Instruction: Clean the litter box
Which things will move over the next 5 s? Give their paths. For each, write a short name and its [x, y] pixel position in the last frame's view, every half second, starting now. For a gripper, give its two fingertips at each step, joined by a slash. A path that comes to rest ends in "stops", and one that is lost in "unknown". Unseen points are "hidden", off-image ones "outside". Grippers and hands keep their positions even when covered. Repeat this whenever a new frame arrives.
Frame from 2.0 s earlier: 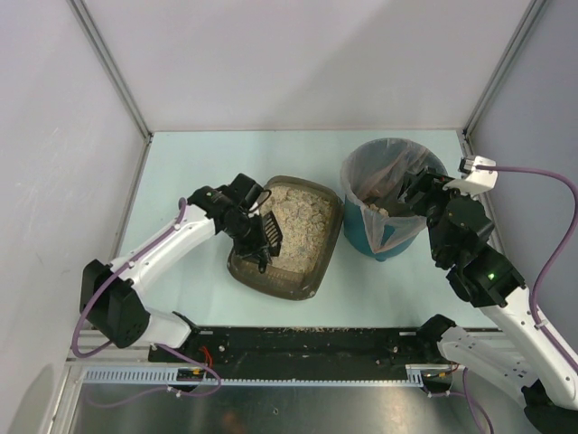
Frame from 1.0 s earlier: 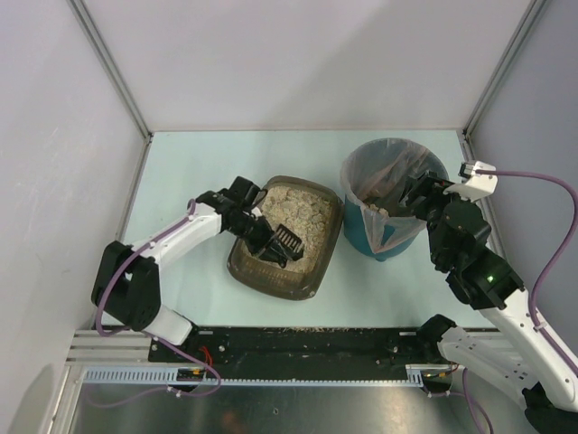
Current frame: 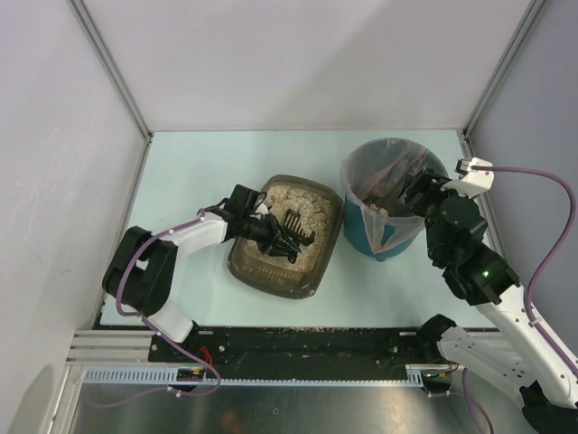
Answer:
black slotted litter scoop: [297, 231] [298, 227] [296, 227] [291, 231] [285, 232] [281, 233] [283, 237] [284, 240] [280, 237] [278, 231] [274, 230]
robot's left gripper: [297, 254]/[299, 251] [300, 247]/[302, 245] [294, 255]/[296, 253] [291, 257]/[292, 255] [286, 261]/[287, 259] [279, 257]/[280, 255] [281, 263]/[282, 261] [283, 268]/[284, 266] [283, 266]/[284, 264] [283, 257]/[284, 255] [277, 257]/[277, 255]
robot's right gripper: [410, 174]/[440, 184] [407, 174]/[437, 183] [404, 174]/[434, 182] [400, 173]/[429, 181] [397, 174]/[426, 181] [395, 173]/[424, 181] [392, 171]/[420, 178] stops

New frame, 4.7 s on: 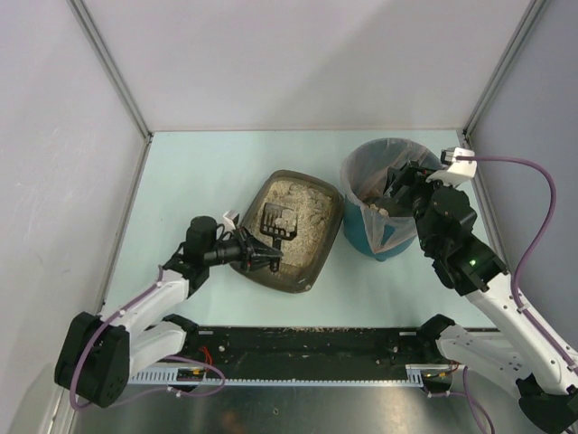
black slotted litter scoop: [278, 229] [270, 231] [268, 232] [266, 232] [271, 232] [282, 232] [284, 231] [279, 227] [279, 231] [278, 234] [286, 230]
robot's left gripper: [282, 256]/[282, 254] [274, 257]/[274, 255] [274, 261]/[274, 258] [271, 270]/[271, 268] [274, 262]/[273, 260] [278, 260]/[277, 258] [280, 262]/[279, 260] [276, 259]/[275, 257] [276, 262]/[275, 260] [275, 265]/[275, 263] [284, 263]/[284, 261]

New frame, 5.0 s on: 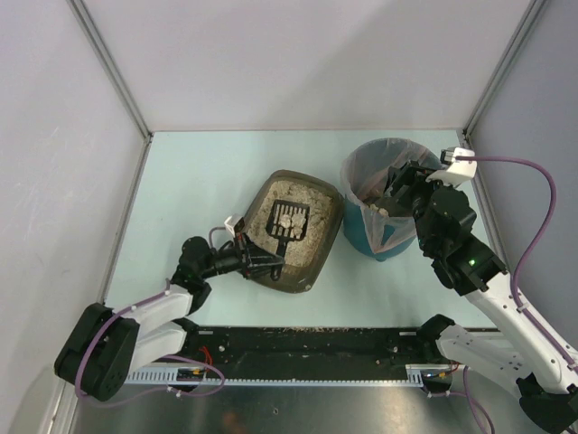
black slotted litter scoop: [286, 230] [291, 200] [316, 174] [343, 169] [365, 165] [378, 162] [379, 170] [385, 175] [388, 178] [373, 181] [360, 177]
robot's left gripper: [284, 261]/[284, 259] [291, 234]/[291, 232] [312, 208]/[313, 206] [344, 203]/[345, 201] [362, 203]/[364, 201] [365, 202]/[368, 202] [360, 212]/[363, 214] [354, 206]/[357, 209] [356, 203]/[358, 205] [329, 211]/[332, 214] [332, 203]/[335, 205]
robot's right gripper: [393, 167]/[421, 173] [393, 167]/[422, 173] [404, 162]/[434, 169] [415, 161]/[445, 170] [420, 161]/[450, 170] [421, 160]/[451, 170] [423, 160]/[453, 170] [427, 161]/[457, 171] [427, 161]/[457, 171] [428, 163]/[458, 173] [430, 164]/[460, 175]

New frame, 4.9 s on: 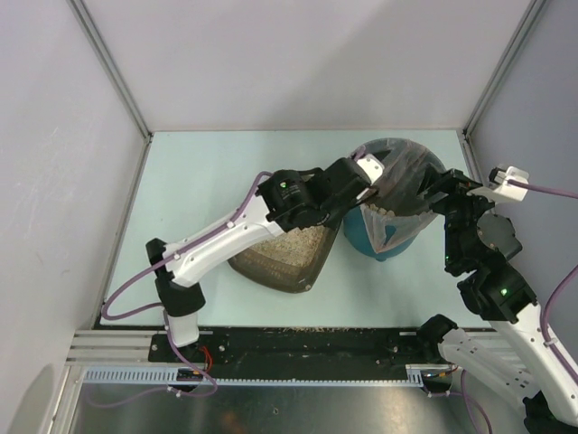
black slotted litter scoop: [365, 179] [322, 158] [274, 207] [283, 224] [285, 227] [294, 225] [304, 221] [303, 224] [294, 228] [281, 232] [280, 239]
robot's left gripper: [330, 207]/[333, 209] [307, 200]/[310, 202] [272, 249]/[274, 248] [279, 261]/[281, 260] [279, 258]/[281, 257] [289, 256]/[291, 255] [300, 251]/[301, 250] [299, 252]/[301, 250] [290, 257]/[292, 256] [279, 259]/[281, 258] [278, 273]/[279, 271]
robot's right gripper: [430, 164]/[459, 174] [431, 164]/[460, 175] [428, 165]/[457, 176] [414, 168]/[443, 173] [403, 168]/[433, 172] stops

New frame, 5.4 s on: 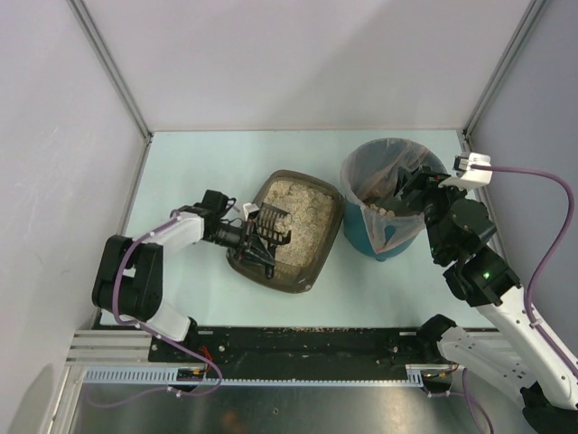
black slotted litter scoop: [273, 232] [271, 238] [267, 237] [270, 237] [272, 232] [261, 228] [258, 224] [259, 218] [264, 221] [257, 219] [270, 200]
robot's left gripper: [274, 265]/[275, 264] [272, 272]/[274, 270] [271, 270]/[272, 268] [273, 270]/[275, 268] [275, 265]/[276, 263] [268, 261]/[268, 259] [264, 255]/[264, 253] [268, 251]/[268, 249] [272, 254]/[272, 252] [267, 251]/[268, 249] [277, 232]/[278, 230]
robot's right gripper: [402, 167]/[432, 172] [405, 167]/[435, 172] [405, 167]/[436, 172] [405, 166]/[436, 171] [403, 163]/[433, 168] [400, 164]/[430, 168] [391, 164]/[420, 168] [394, 164]/[424, 168] stops

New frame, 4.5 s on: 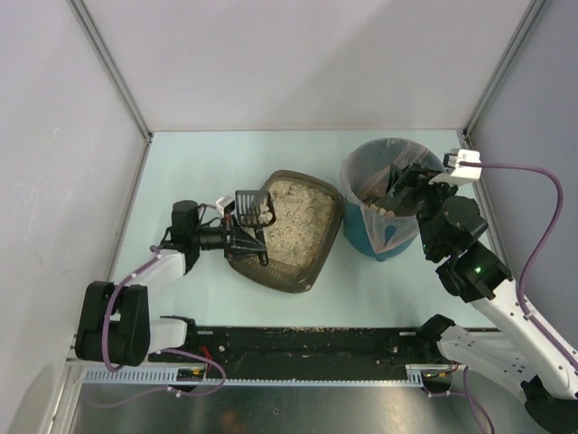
black slotted litter scoop: [256, 219] [271, 198] [299, 173] [335, 161] [359, 158] [358, 164] [357, 170] [359, 176] [375, 181] [373, 173] [319, 167]
robot's left gripper: [267, 250]/[267, 248] [278, 231]/[279, 229] [307, 211]/[309, 210] [344, 203]/[345, 202] [362, 204]/[364, 203] [360, 206]/[363, 206] [340, 206]/[343, 207] [330, 209]/[333, 211] [338, 208]/[341, 211] [345, 203]/[348, 205] [299, 203]/[302, 204]
robot's right gripper: [394, 164]/[424, 167] [394, 164]/[425, 167] [395, 163]/[425, 167] [406, 162]/[437, 168] [414, 162]/[445, 169] [416, 163]/[448, 169] [417, 161]/[448, 169] [414, 159]/[445, 167] [421, 162]/[451, 170] [426, 166]/[457, 175] [427, 167]/[457, 176]

